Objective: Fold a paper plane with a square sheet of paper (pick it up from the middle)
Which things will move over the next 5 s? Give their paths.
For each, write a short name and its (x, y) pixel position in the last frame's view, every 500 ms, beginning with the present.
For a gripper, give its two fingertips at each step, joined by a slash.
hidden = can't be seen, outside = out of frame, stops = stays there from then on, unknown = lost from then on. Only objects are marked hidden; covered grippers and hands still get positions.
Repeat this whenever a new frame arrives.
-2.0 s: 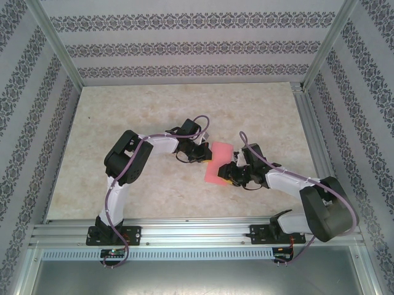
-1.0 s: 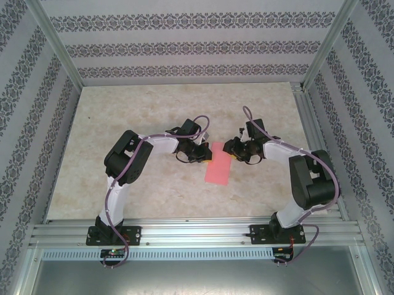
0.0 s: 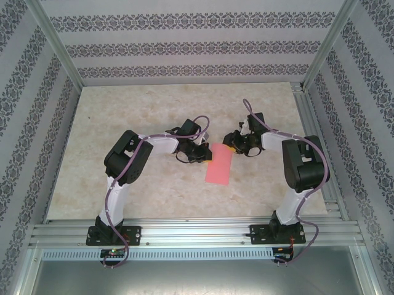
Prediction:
pink folded paper: (219, 163) (219, 163) (219, 164) (219, 164) (219, 164) (219, 165) (219, 165) (219, 165) (219, 165) (214, 165) (210, 163)
robot's left gripper: (211, 161)/(212, 161) (211, 161)/(212, 161) (211, 161)/(212, 161) (211, 161)/(212, 161) (211, 162)/(212, 161) (209, 161)/(214, 159) (199, 153)/(206, 151) (197, 153)/(204, 151) (197, 153)/(204, 151) (197, 154)/(204, 152) (194, 152)/(201, 150)
robot's right gripper: (223, 144)/(227, 147) (223, 148)/(227, 151) (223, 139)/(227, 143) (223, 143)/(228, 147) (224, 144)/(228, 147) (229, 138)/(235, 142) (224, 158)/(231, 161) (223, 162)/(230, 165) (223, 162)/(231, 165) (221, 161)/(225, 163) (214, 156)/(217, 157)

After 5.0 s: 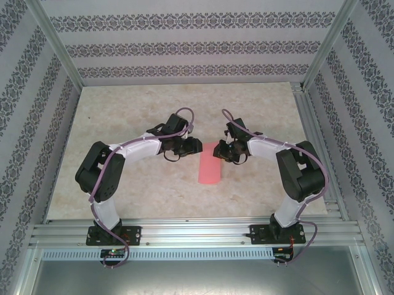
pink folded paper: (211, 163) (208, 158) (198, 160) stops
robot's left gripper: (194, 153)/(201, 151) (188, 150)/(195, 148) (174, 145)/(180, 142) (169, 147)/(175, 143) (158, 149)/(164, 144) (159, 149)/(164, 144) (159, 149)/(164, 144) (159, 149)/(164, 144) (159, 149)/(165, 145) (180, 151)/(186, 145) (190, 153)/(197, 147)
robot's right gripper: (214, 156)/(218, 158) (211, 151)/(212, 151) (199, 149)/(200, 150) (200, 150)/(213, 152) (184, 173)/(197, 169) (188, 181)/(198, 173) (189, 182)/(198, 174) (192, 175)/(199, 168) (193, 170)/(201, 164) (195, 174)/(204, 169) (193, 174)/(203, 169)

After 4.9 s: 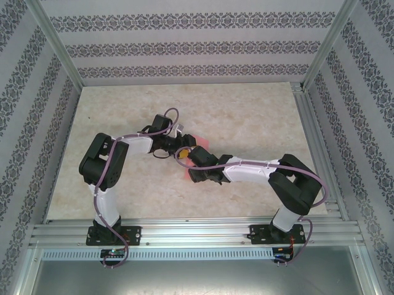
robot's left gripper: (190, 154)/(197, 147) (195, 151)/(196, 149) (195, 150)/(196, 149) (195, 150)/(196, 149) (194, 151)/(196, 150) (194, 152)/(195, 150) (193, 152)/(196, 149) (187, 147)/(193, 143) (189, 151)/(192, 149) (192, 155)/(195, 154) (195, 161)/(198, 159)
robot's right gripper: (193, 174)/(203, 169) (192, 172)/(203, 168) (187, 172)/(201, 165) (186, 174)/(197, 168) (191, 171)/(197, 169) (194, 169)/(194, 169) (194, 168)/(194, 167) (200, 166)/(200, 166) (202, 166)/(202, 166) (202, 164)/(203, 164) (202, 162)/(202, 161)

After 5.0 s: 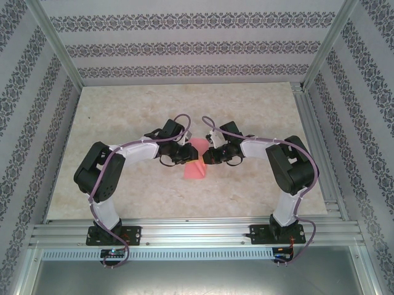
robot's left gripper: (195, 161)/(198, 159) (199, 164)/(202, 163) (199, 165)/(202, 164) (199, 166)/(202, 165) (199, 167)/(202, 166) (198, 168)/(201, 167) (198, 167)/(202, 166) (201, 168)/(203, 167) (200, 174)/(202, 174) (201, 169)/(204, 169) (204, 174)/(206, 173)

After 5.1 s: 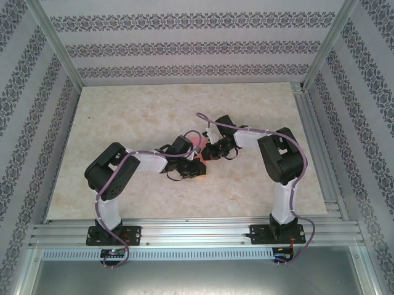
robot's left gripper: (204, 175)/(206, 174) (205, 175)/(208, 174) (207, 172)/(210, 171) (208, 175)/(210, 174) (208, 168)/(210, 167) (203, 174)/(203, 174) (204, 172)/(204, 172) (202, 172)/(203, 172) (200, 169)/(201, 169) (199, 165)/(200, 165) (197, 166)/(198, 166)

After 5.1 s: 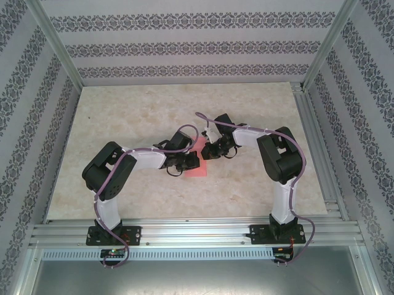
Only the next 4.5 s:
robot's left gripper: (198, 166)/(198, 165) (195, 159)/(197, 158) (194, 162)/(195, 162) (193, 160)/(194, 159) (191, 160)/(192, 160) (191, 156)/(193, 156) (189, 159)/(191, 158) (186, 154)/(188, 154) (187, 154)/(189, 153) (189, 151)/(192, 150)

